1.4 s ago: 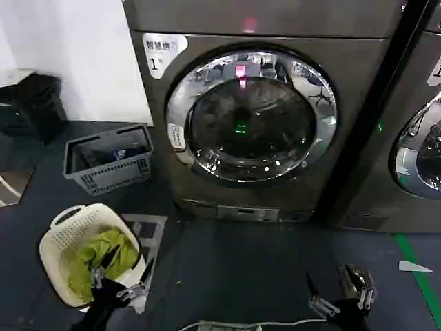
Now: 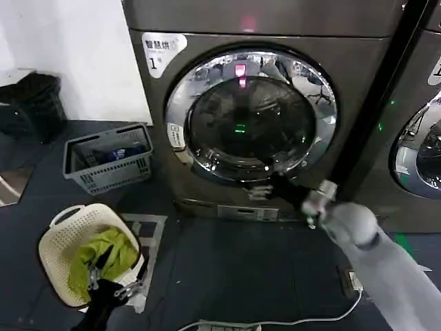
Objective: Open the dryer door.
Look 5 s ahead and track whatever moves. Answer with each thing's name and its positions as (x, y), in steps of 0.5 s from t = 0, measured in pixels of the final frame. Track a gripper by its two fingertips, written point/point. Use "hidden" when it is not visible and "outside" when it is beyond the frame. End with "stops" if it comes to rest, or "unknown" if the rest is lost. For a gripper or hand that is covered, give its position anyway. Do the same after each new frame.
round chrome-rimmed dryer door: (252, 116) (252, 116) (252, 116) (252, 116) (249, 124) (249, 140) (253, 147) (256, 153) (269, 166) (309, 188) (347, 205)
left gripper: (112, 245)/(147, 257) (110, 243)/(145, 255) (108, 243)/(143, 253) (105, 241)/(141, 251) (95, 223)/(130, 231) (101, 194)/(131, 207) (137, 182)/(162, 203) (173, 169)/(192, 199) (214, 171)/(226, 210) (248, 193)/(264, 232) (285, 209)/(302, 250)
right gripper: (235, 182)/(256, 156) (200, 166)/(221, 143) (177, 160)/(198, 138) (166, 160)/(186, 138) (171, 180)/(188, 154) (185, 225)/(190, 183) (228, 220)/(237, 181) (272, 216)/(284, 179) (347, 191)/(362, 164) outside outside

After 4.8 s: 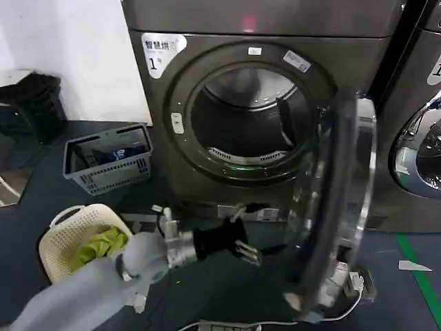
round chrome-rimmed dryer door: (333, 201) (366, 208) (392, 200) (410, 174) (411, 167) stops
left gripper: (269, 205)/(287, 246) (310, 212)/(327, 254) (356, 207)/(376, 249) (394, 178)/(423, 216) (392, 172)/(421, 209) (401, 176)/(427, 219) (380, 187)/(396, 237) (285, 195)/(293, 237) (201, 203)/(204, 237) (165, 208)/(164, 242) (129, 214)/(123, 247)

